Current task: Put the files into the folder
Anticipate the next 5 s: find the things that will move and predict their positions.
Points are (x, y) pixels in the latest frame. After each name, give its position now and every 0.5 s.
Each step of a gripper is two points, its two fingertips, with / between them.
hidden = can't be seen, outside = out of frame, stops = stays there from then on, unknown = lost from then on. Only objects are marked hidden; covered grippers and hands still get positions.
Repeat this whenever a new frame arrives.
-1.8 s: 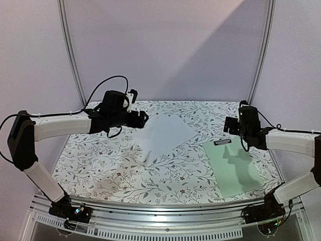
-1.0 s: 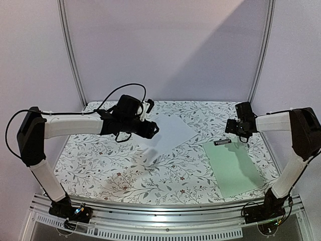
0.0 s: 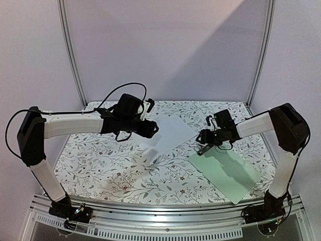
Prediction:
green clipboard: (225, 170) (223, 171) (223, 171) (222, 170) (221, 170) (220, 168) (216, 165) (216, 165) (215, 166) (202, 171) (187, 177)
robot's left gripper: (146, 125)/(158, 130) (153, 132)/(165, 138) (186, 135)/(197, 141) (199, 152)/(206, 157) (199, 149)/(205, 153) (200, 147)/(206, 151) (197, 143)/(203, 146) (197, 128)/(205, 134) (195, 143)/(200, 146) (193, 144)/(196, 145) (157, 162)/(160, 163)
robot's right gripper: (197, 139)/(207, 141) (204, 126)/(216, 128) (227, 144)/(240, 147) (227, 142)/(240, 145) (226, 143)/(239, 146) (226, 145)/(239, 149) (224, 147)/(237, 151) (224, 147)/(237, 151) (224, 147)/(237, 151) (224, 147)/(237, 151) (222, 149)/(233, 153)

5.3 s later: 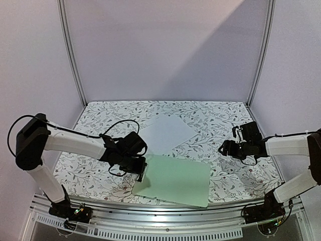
green clipboard: (173, 179) (166, 176) stops
robot's left gripper: (140, 169)/(143, 169) (124, 171)/(128, 170) (133, 166)/(141, 166) (125, 172)/(136, 173) (128, 172)/(138, 172) (124, 158)/(137, 158) (126, 134)/(137, 130) (130, 138)/(140, 133) (133, 136)/(142, 132) stops
robot's right gripper: (219, 150)/(231, 153) (213, 148)/(225, 150) (208, 149)/(220, 150) (208, 149)/(220, 150) (208, 150)/(220, 151) (203, 138)/(216, 139) (192, 128)/(204, 130) (189, 128)/(203, 130) (185, 126)/(195, 132) (182, 128)/(190, 136) (180, 118)/(182, 126)

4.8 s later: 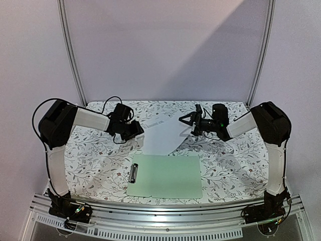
green clipboard: (166, 176) (166, 176) (166, 176) (166, 186) (166, 186) (166, 186) (163, 185) (166, 177) (170, 168) (170, 167) (173, 168)
large blank white sheet: (164, 137) (165, 137) (170, 139) (196, 141) (206, 130) (211, 125) (209, 126) (204, 123) (199, 123) (191, 128) (183, 142)
robot's left gripper: (135, 136)/(143, 132) (135, 136)/(143, 132) (134, 136)/(143, 132) (129, 135)/(139, 133) (140, 152)/(151, 157) (128, 169)/(138, 174) (133, 173)/(135, 174) (137, 170)/(137, 170) (142, 163)/(142, 163) (142, 164)/(142, 164) (144, 165)/(144, 165)
robot's right gripper: (180, 119)/(184, 127) (181, 125)/(184, 129) (192, 131)/(192, 131) (216, 133)/(216, 133) (218, 109)/(219, 110) (222, 109)/(222, 109) (220, 110)/(220, 110) (214, 105)/(214, 106) (209, 106)/(209, 106) (202, 108)/(202, 109) (201, 133)/(201, 133)

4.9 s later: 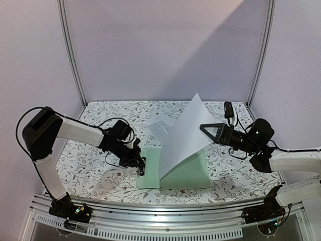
large blank white sheet: (183, 139) (186, 164) (192, 169) (194, 171) (193, 171) (189, 170) (183, 168) (179, 167) (180, 168) stops
robot's right gripper: (201, 127)/(201, 127) (209, 151)/(209, 151) (216, 167)/(218, 169) (219, 159)/(231, 162) (201, 163)/(211, 161) (177, 172)/(183, 168) (166, 167)/(172, 165) (161, 165)/(168, 163) (161, 166)/(168, 165) (160, 161)/(167, 153) (164, 174)/(164, 161)

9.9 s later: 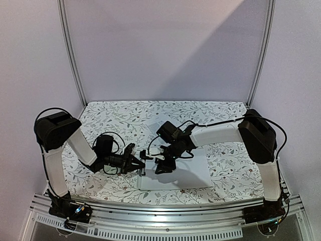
robot's left gripper: (145, 165)/(145, 165) (145, 165)/(145, 165) (143, 161)/(146, 157) (128, 151)/(135, 149) (124, 138)/(135, 137) (135, 124)/(146, 122) (146, 128)/(154, 125) (152, 129)/(159, 126) stops
robot's right gripper: (158, 175)/(157, 164) (157, 175)/(157, 164) (157, 175)/(157, 164) (158, 175)/(158, 164) (158, 153)/(163, 140) (190, 117)/(201, 116) (191, 128)/(199, 132) (180, 128)/(187, 132) (175, 129)/(182, 134) (174, 126)/(178, 132) (172, 125)/(176, 130)

